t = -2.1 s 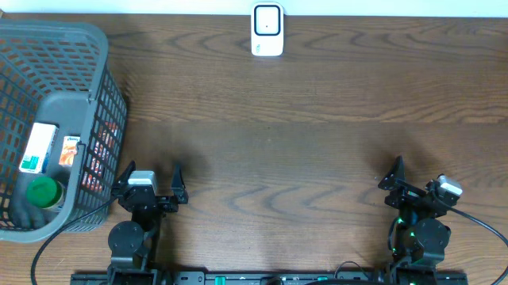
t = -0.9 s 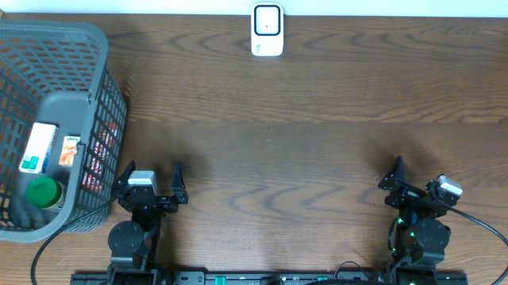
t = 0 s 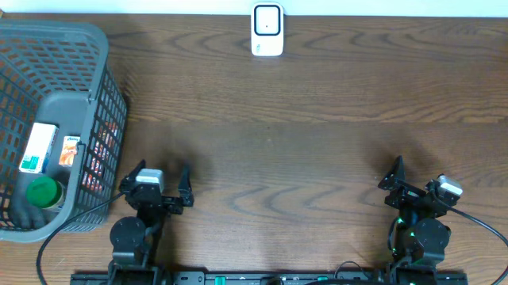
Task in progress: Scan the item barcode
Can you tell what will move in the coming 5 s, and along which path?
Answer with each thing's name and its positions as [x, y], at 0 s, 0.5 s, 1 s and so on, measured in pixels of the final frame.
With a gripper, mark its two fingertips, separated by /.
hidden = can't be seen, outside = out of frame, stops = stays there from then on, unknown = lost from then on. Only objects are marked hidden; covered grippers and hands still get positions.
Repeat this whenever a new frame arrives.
green-lidded jar: [46, 194] [46, 194] [46, 194] [46, 194] [46, 194] [46, 194] [46, 194] [46, 194] [46, 194] [48, 191] [53, 177]
robot's left gripper: [146, 161]/[186, 165] [165, 144]/[205, 161] [170, 136]/[210, 157] [46, 106]/[103, 87] outside/[7, 137] [13, 210]/[28, 166] [23, 211]/[38, 172] [27, 216]/[42, 178] [36, 217]/[51, 182] [41, 208]/[51, 184] [28, 190]/[36, 163]

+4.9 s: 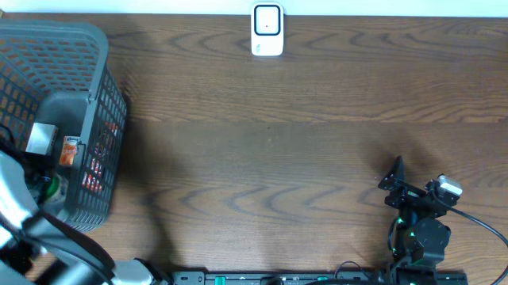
green-lidded jar: [50, 187] [67, 137] [129, 110] [216, 126] [237, 142] stops
robot's left gripper: [37, 200]/[46, 174] [6, 143]/[13, 114] [120, 104]/[132, 85] [214, 121]/[237, 109] [224, 143]/[244, 133] [222, 150]/[244, 125] [103, 106]/[135, 68] [13, 164]/[23, 119] [56, 173]/[66, 138] [64, 161]/[75, 128] [71, 169]/[81, 137]

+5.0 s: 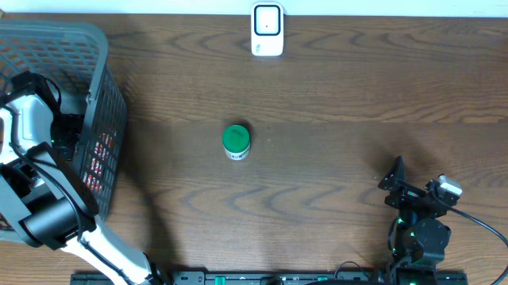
small orange packet: hidden hidden hidden hidden [214, 83] hidden hidden hidden [290, 154] stops
robot's left gripper: [71, 169]/[81, 137] [69, 171]/[80, 139] [70, 165]/[78, 142] [39, 155]/[47, 128] [94, 91]/[108, 62] [277, 116]/[307, 116] [290, 133]/[311, 148] [269, 138]/[286, 168] [200, 57]/[252, 77] outside/[4, 96] [42, 138]/[79, 112]

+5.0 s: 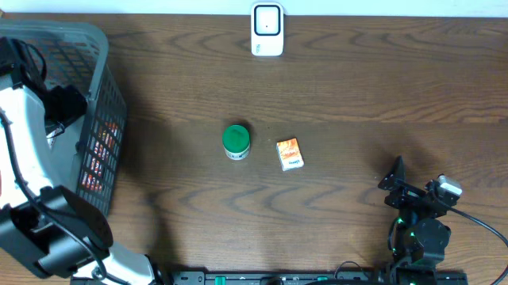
red candy bar: [100, 157] [100, 157] [98, 157] [90, 152] [62, 94] [108, 98] [192, 151] [200, 155] stops
robot's left gripper: [42, 138]/[79, 112] [66, 154]/[103, 136] [85, 168]/[115, 154] [98, 162]/[102, 161] [48, 95]/[53, 93] [151, 53]/[161, 54] [185, 61]/[196, 61] [165, 93]/[185, 95] [163, 142]/[189, 144] [175, 162]/[206, 162] [179, 154]/[210, 154]

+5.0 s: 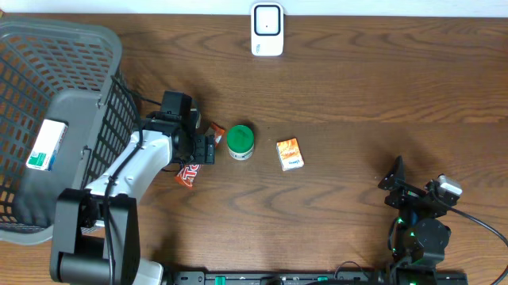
red candy bar: [200, 155] [197, 154] [198, 135] [300, 205] [324, 237] stops
robot's left gripper: [179, 154]/[210, 154] [193, 156]/[197, 156] [195, 137]/[199, 137] [283, 171]/[289, 178] [277, 180]/[286, 189] [266, 142]/[289, 166] [69, 80]/[121, 69] [16, 132]/[38, 95] [38, 137]/[39, 136] [20, 149]/[21, 148] [47, 145]/[48, 144]

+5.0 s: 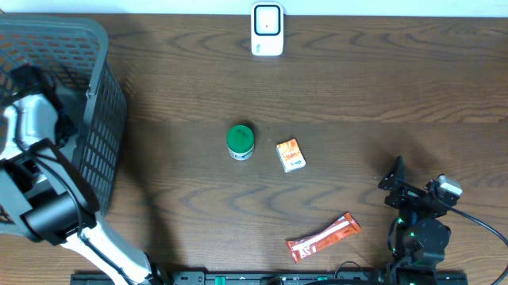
white and green box: hidden hidden hidden hidden hidden hidden [70, 133] [70, 133] [70, 133] [70, 133] [55, 125]
robot's left gripper: [47, 145]/[48, 144] [38, 131]/[39, 130] [23, 136]/[24, 136] [29, 146]/[30, 146] [44, 150]/[46, 150] [65, 142]/[66, 141] [57, 134]/[83, 113] [54, 135]/[81, 115] [56, 146]/[84, 129] [65, 140]/[80, 130] [65, 144]/[80, 134]

